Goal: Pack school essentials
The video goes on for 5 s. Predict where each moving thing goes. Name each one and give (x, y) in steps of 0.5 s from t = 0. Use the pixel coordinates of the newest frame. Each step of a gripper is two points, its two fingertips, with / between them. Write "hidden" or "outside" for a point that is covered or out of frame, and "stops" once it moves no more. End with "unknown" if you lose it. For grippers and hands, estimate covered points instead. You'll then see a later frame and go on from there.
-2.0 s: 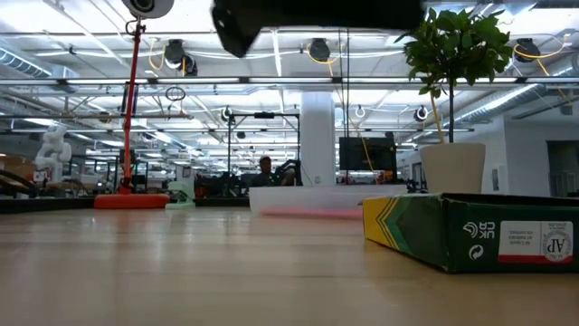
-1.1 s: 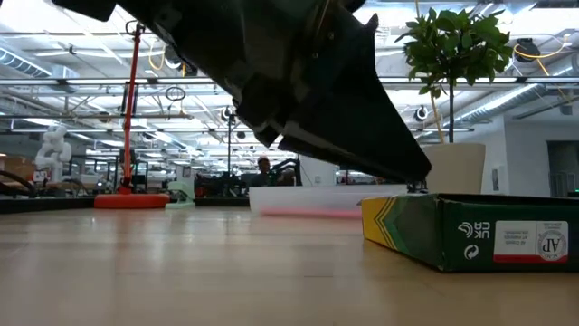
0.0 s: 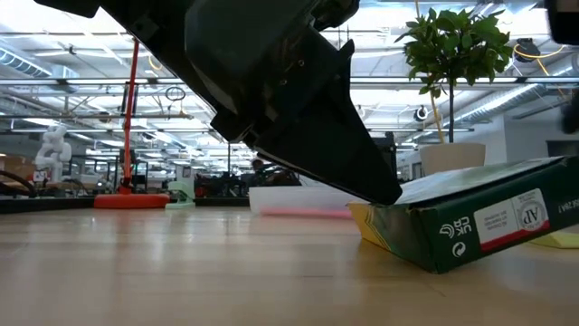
green and yellow crayon box: (471, 210) (466, 202) (456, 187) (461, 181) (466, 174) (462, 163) (445, 144) (430, 127) (412, 104) (343, 43) (322, 57)
robot's left gripper: (378, 198)/(391, 201) (371, 204)/(383, 208) (369, 207)/(380, 211) (361, 215)/(372, 221) (362, 214)/(373, 220) (335, 203)/(342, 209) (297, 104)/(300, 102) (279, 89)/(281, 86) (278, 88)/(279, 85) (226, 59)/(226, 59) (190, 55)/(192, 56)
robot's right gripper: outside outside/(481, 150) (555, 222)/(447, 148) (537, 211)/(429, 135) (507, 194)/(444, 150) (513, 187)/(463, 154) (498, 151)/(448, 119) (491, 130)/(443, 102) (465, 120)/(433, 99) (365, 25)/(356, 14) (314, 28)/(313, 32)

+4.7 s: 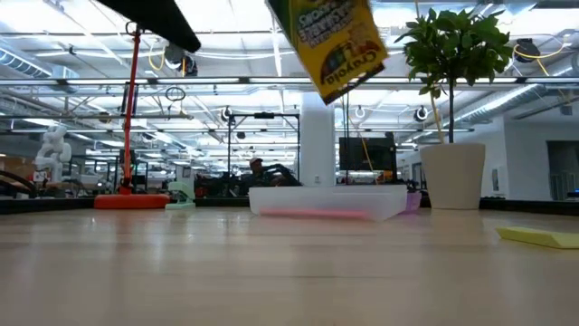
green and yellow crayon box: (326, 29) (319, 76) (324, 115) (335, 137) (331, 134) (318, 120) (314, 128) (315, 151) (316, 174) (304, 181) (300, 182)
robot's left gripper: (201, 50)/(201, 51) (184, 70)/(186, 73) (189, 79)/(191, 81) (206, 89)/(210, 91) (281, 54)/(290, 49) (292, 76)/(305, 72) (281, 64)/(295, 62) (269, 74)/(283, 73) (269, 58)/(284, 54) (268, 53)/(283, 47) (263, 56)/(277, 51)
robot's right gripper: (339, 3)/(334, 0) (307, 48)/(307, 54) (317, 86)/(317, 93) (333, 116)/(334, 123) (334, 114)/(333, 122) (320, 96)/(319, 103) (319, 98)/(323, 107) (319, 122)/(325, 132) (322, 146)/(330, 156) (320, 149)/(337, 167) (327, 116)/(331, 128)

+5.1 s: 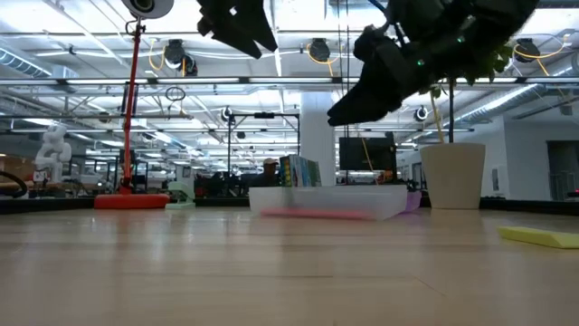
green and yellow crayon box: (300, 182) (300, 182) (300, 182) (301, 182) (307, 181) (310, 179) (302, 169) (285, 164) (283, 172) (287, 179) (289, 186)
robot's left gripper: (262, 57)/(277, 51) (235, 74)/(253, 70) (223, 87)/(241, 85) (229, 84)/(246, 81) (240, 77)/(256, 74) (240, 77)/(257, 74) (241, 76)/(258, 73) (242, 75)/(259, 72) (242, 75)/(259, 72) (248, 71)/(264, 67) (248, 71)/(265, 67)
robot's right gripper: (333, 113)/(333, 121) (320, 110)/(303, 110) (309, 141)/(284, 138) (315, 160)/(293, 153) (317, 169)/(299, 163) (318, 172)/(307, 168) (312, 163)/(304, 157) (295, 154)/(287, 146) (296, 161)/(290, 151) (302, 169)/(295, 159) (309, 181)/(295, 163)

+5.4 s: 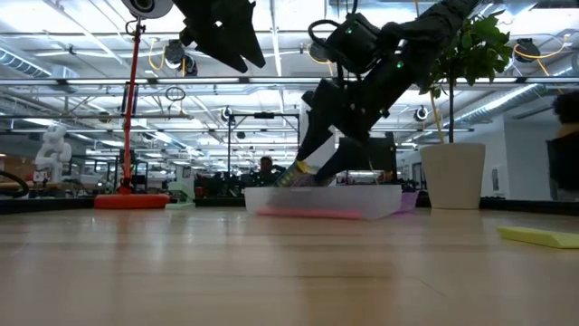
green and yellow crayon box: (294, 187) (301, 196) (301, 196) (301, 196) (301, 197) stops
robot's left gripper: (248, 71)/(265, 67) (250, 70)/(267, 65) (252, 69)/(269, 64) (254, 69)/(271, 62) (256, 67)/(273, 61) (256, 67)/(274, 60) (256, 67)/(274, 60) (260, 64)/(277, 56) (259, 64)/(277, 57) (262, 64)/(278, 56) outside
robot's right gripper: (321, 175)/(305, 158) (350, 164)/(337, 156) (343, 167)/(342, 167) (344, 171)/(344, 171) (337, 188)/(337, 188) (327, 180)/(327, 180) (328, 182)/(328, 182) (325, 179)/(325, 179) (327, 183)/(327, 183) (350, 158)/(350, 158) (460, 124)/(460, 124)

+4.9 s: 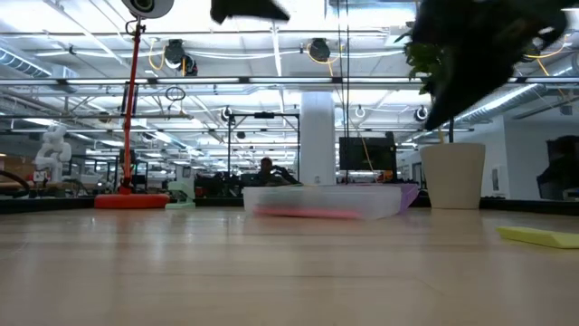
yellow sticky note pad: (545, 237) (545, 237) (545, 237) (545, 237) (545, 237) (545, 237) (545, 237) (545, 237) (545, 237) (540, 237) (523, 236)
green sticky note pad: hidden hidden hidden hidden hidden hidden (577, 228) (576, 229) (575, 229) (573, 230) (563, 232)
robot's left gripper: (290, 22)/outside outside outside (478, 3)/outside (514, 53)/(577, 19) (508, 58)/(565, 30) (567, 71)/outside (573, 94)/outside outside outside (562, 187)/(567, 187)
robot's right gripper: (430, 126)/(430, 126) outside outside outside outside outside outside outside outside outside outside

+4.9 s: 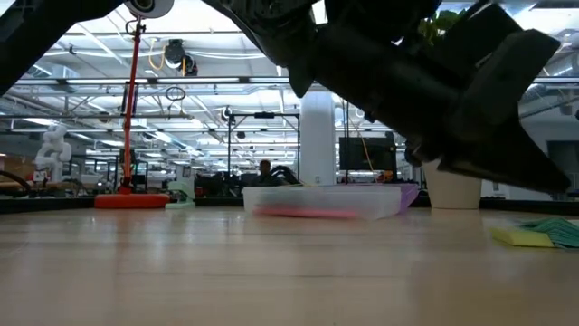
green sticky note pad: (563, 232) (565, 233) (565, 233) (565, 233) (565, 233) (565, 233) (561, 225) (544, 163) (526, 106) (514, 74) (492, 59)
robot's left gripper: (565, 180)/(571, 180) (563, 245)/(569, 247) (553, 250)/(559, 252) (555, 251)/(560, 253) (555, 252)/(560, 253) (558, 248)/(564, 250) (527, 192)/(533, 192) (523, 77)/(569, 82) (492, 64)/(551, 64) (503, 69)/(516, 71) (483, 59)/(484, 61)
robot's right gripper: outside outside outside outside outside outside outside outside outside (573, 36)/(567, 38) outside/(520, 44)

